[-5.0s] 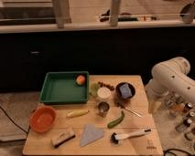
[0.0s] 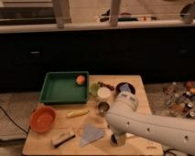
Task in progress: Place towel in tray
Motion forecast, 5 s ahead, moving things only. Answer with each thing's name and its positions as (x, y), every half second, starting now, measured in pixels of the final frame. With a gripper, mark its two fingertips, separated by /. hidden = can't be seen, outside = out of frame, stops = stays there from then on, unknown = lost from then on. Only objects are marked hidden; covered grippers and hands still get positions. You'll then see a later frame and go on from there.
robot's right gripper: (123, 144)/(112, 119) (117, 145)/(106, 121) (113, 146)/(102, 121) (109, 145)/(99, 121) (106, 144)/(95, 121) (102, 144)/(92, 121) (101, 144)/(91, 121) (100, 145)/(91, 123) (100, 145)/(91, 123) stops

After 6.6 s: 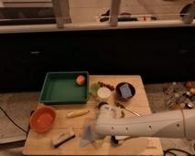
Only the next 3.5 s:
gray folded towel: (91, 135) (91, 134) (90, 132) (90, 131) (90, 130) (89, 129) (89, 127) (89, 126)
robot's right gripper: (99, 147)/(90, 125) (97, 145)/(89, 124) (93, 139)/(89, 128) (91, 134)/(91, 132) (91, 133)/(90, 132) (91, 133)/(90, 131) (93, 127)/(92, 126) (94, 121)/(94, 119)

